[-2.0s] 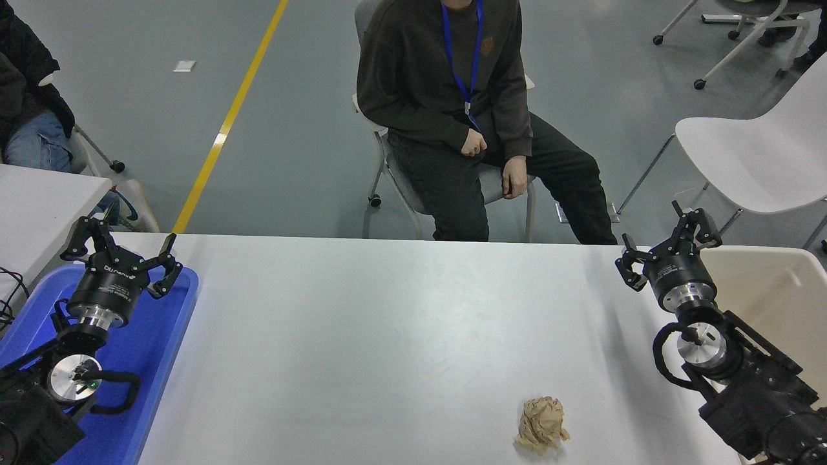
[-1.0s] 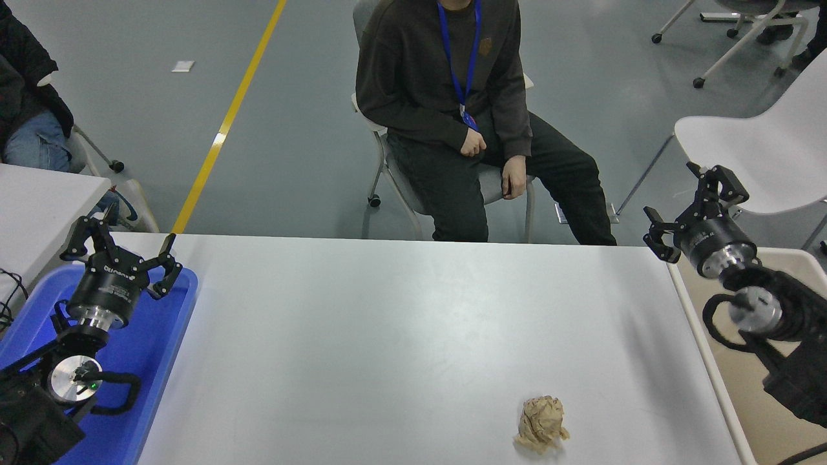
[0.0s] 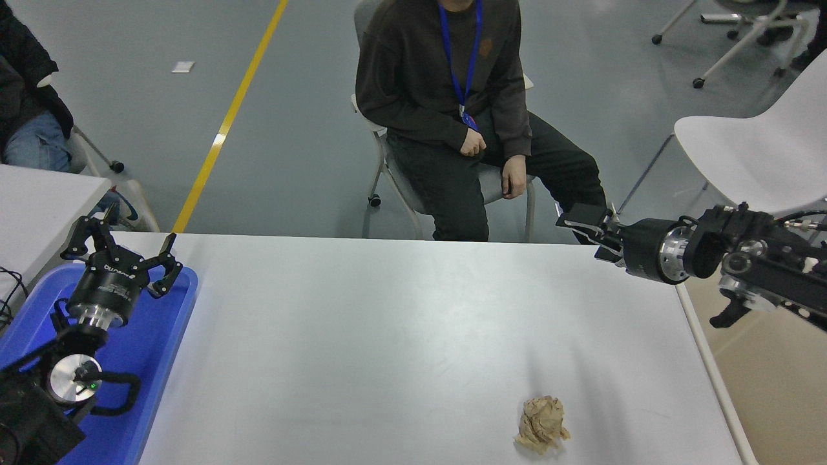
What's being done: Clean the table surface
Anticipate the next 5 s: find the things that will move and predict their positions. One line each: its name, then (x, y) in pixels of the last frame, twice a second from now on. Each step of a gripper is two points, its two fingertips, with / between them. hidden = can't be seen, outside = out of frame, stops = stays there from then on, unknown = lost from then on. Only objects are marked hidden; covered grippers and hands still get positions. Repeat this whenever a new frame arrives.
crumpled brown paper ball: (543, 425) (543, 425) (543, 425) (543, 425) (543, 425) (543, 425) (541, 423) (534, 426) (527, 410) (526, 357) (554, 297)
robot's right gripper: (562, 212)/(593, 244) (508, 310)/(555, 311) (496, 396)/(538, 369) (507, 440)/(542, 402) (511, 440)/(540, 401) (509, 440)/(538, 397) (513, 437)/(544, 396) (526, 430)/(528, 426) (517, 424)/(517, 424) (512, 369)/(512, 369) (533, 310)/(533, 310)

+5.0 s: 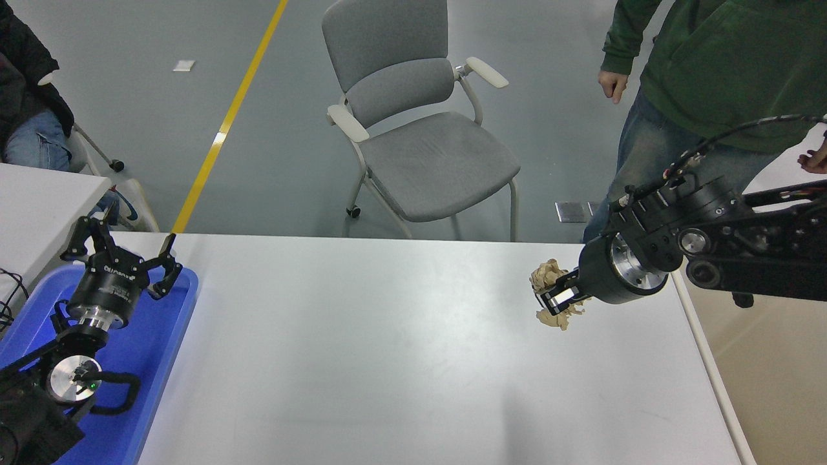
crumpled brown paper ball: (556, 293) (590, 267) (655, 245) (745, 245) (802, 276) (815, 308) (813, 333) (809, 333) (809, 333) hidden hidden
robot's right gripper: (535, 307)/(535, 307) (566, 274)/(566, 274) (625, 247)/(625, 247) (716, 241)/(716, 241) (795, 265)/(795, 265) (808, 308)/(808, 308) (803, 332)/(803, 332) (795, 331)/(795, 331) (776, 329)/(819, 332) (768, 328)/outside (773, 324)/outside

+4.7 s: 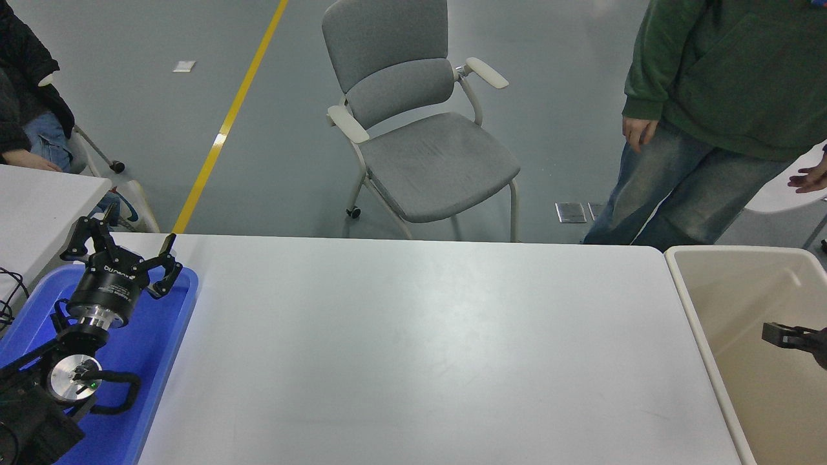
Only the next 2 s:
robot's right gripper: (771, 328)/outside (783, 314)/outside (809, 258)/outside (810, 202)/outside (803, 176)/(781, 227)

